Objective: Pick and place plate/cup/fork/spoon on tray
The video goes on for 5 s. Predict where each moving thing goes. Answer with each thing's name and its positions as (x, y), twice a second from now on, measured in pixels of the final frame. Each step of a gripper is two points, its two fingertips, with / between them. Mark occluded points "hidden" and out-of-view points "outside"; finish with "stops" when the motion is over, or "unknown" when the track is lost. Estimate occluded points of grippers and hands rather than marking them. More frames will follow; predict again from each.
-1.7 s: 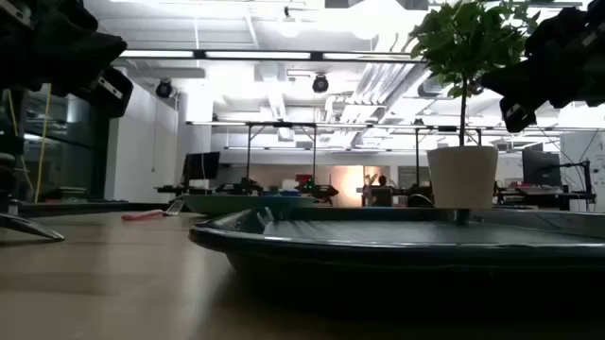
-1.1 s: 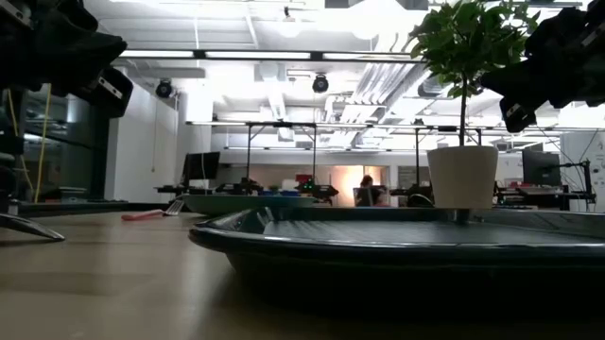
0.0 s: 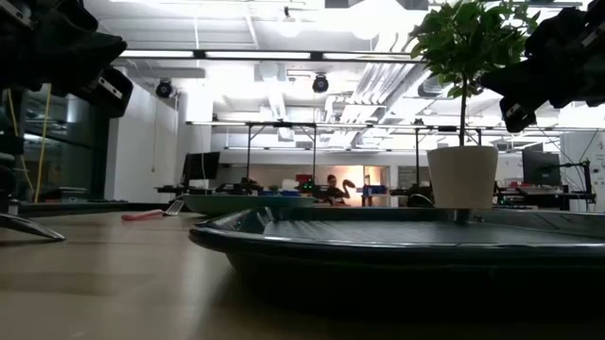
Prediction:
robot's left gripper: (123, 47)/(123, 47) (123, 47)/(123, 47) (123, 47)/(123, 47) (123, 47)/(123, 47) (123, 47)/(123, 47) (123, 47)/(123, 47) (123, 47)/(123, 47) (123, 47)/(123, 47) (149, 5)/(147, 1) (236, 46)/(241, 28) (265, 67)/(271, 49)
robot's right gripper: (481, 82)/(481, 82) (481, 82)/(481, 82) (481, 82)/(481, 82) (481, 82)/(481, 82) (481, 82)/(481, 82) (481, 82)/(481, 82) (481, 82)/(481, 82) (481, 82)/(481, 82) (481, 82)/(481, 82) (481, 82)/(481, 82) (480, 68)/(480, 68)

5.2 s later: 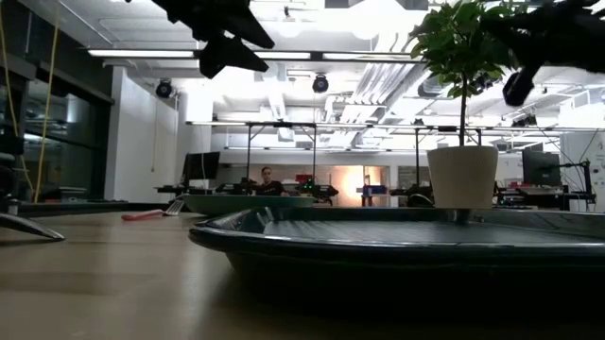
dark metal tray: (416, 255) (416, 255) (416, 255) (416, 255) (413, 257) (407, 259) (373, 250) (357, 246) (357, 246) (334, 244) (302, 242)
green plate: (248, 205) (248, 205) (248, 205) (248, 205) (248, 205) (248, 205) (215, 204) (200, 203) stops
robot's left gripper: (264, 63)/(270, 46) (262, 69)/(263, 58) (264, 160)/(264, 160) (304, 167)/(304, 167) (267, 213)/(267, 213) (203, 241)/(203, 241) (202, 241)/(202, 241) (269, 142)/(269, 142) (268, 200)/(268, 200) (239, 232)/(239, 232) (240, 224)/(240, 224)
robot's right gripper: (479, 21)/(479, 21) (462, 37)/(462, 37) (451, 91)/(451, 91) outside outside outside (519, 231)/(519, 231) (517, 166)/(517, 166) (553, 206)/(553, 206) (562, 265)/(562, 265) (504, 226)/(504, 226)

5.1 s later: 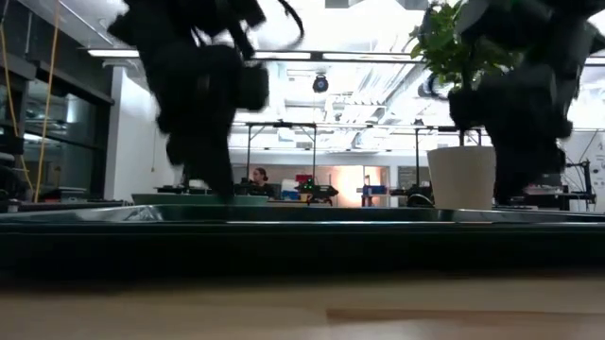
green plate: (200, 203) (200, 203) (200, 203) (200, 203) (190, 192) (245, 100) (286, 106) (331, 171) (358, 200) (363, 205) (363, 205)
robot's left gripper: (240, 195)/(240, 195) (235, 100)/(238, 98) (225, 171)/(239, 168) (216, 196)/(225, 200) (217, 176)/(217, 176) (253, 52)/(253, 52) (303, 75)/(303, 75) (350, 171)/(350, 171) (372, 180)/(375, 183) (316, 17)/outside outside
robot's right gripper: (494, 203)/(494, 203) (410, 82)/(410, 82) (404, 94)/(404, 94) (404, 94)/(404, 94) (398, 84)/(398, 84) (396, 42)/(396, 42) (424, 33)/(424, 33) (423, 48)/(423, 48) (424, 44)/(424, 44) outside outside

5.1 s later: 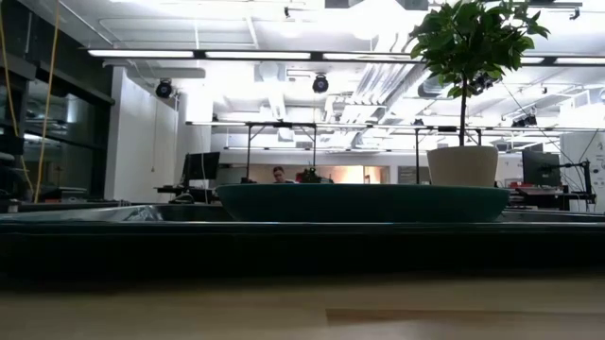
dark cup: hidden hidden hidden hidden hidden hidden (448, 0) (440, 92) (431, 160) (426, 180) (428, 181)
robot's right gripper: outside outside outside outside outside outside outside (447, 83)/(447, 83) (429, 149)/(429, 149) (431, 168)/(431, 168) (425, 163)/(426, 163)

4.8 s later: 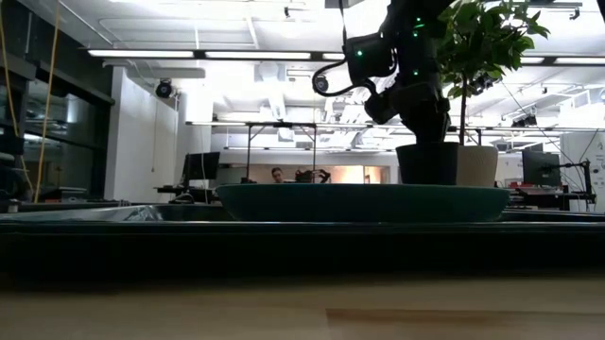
robot's right gripper: (430, 168)/(430, 168) (419, 139)/(423, 140) (431, 33)/(436, 59) outside outside outside outside outside outside outside outside

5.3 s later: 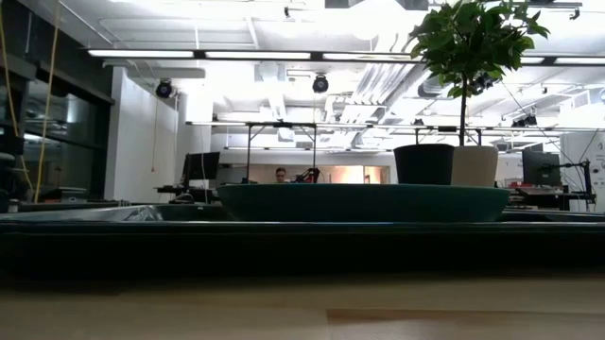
metal spoon with teal handle: hidden hidden hidden hidden hidden (337, 1) (325, 2) (315, 5) (304, 3) (254, 44) (106, 181)
robot's left gripper: outside outside outside outside outside (308, 12)/outside (308, 33)/(316, 3) (310, 23)/(312, 18) (307, 36)/(313, 12) (287, 38)/(287, 38) (207, 55)/(207, 55)
robot's right gripper: outside outside outside outside outside (386, 16)/(386, 16) (386, 20)/(386, 20) (379, 11)/(379, 11) (369, 5)/(369, 5) (374, 0)/(375, 7) (384, 4)/(388, 31)

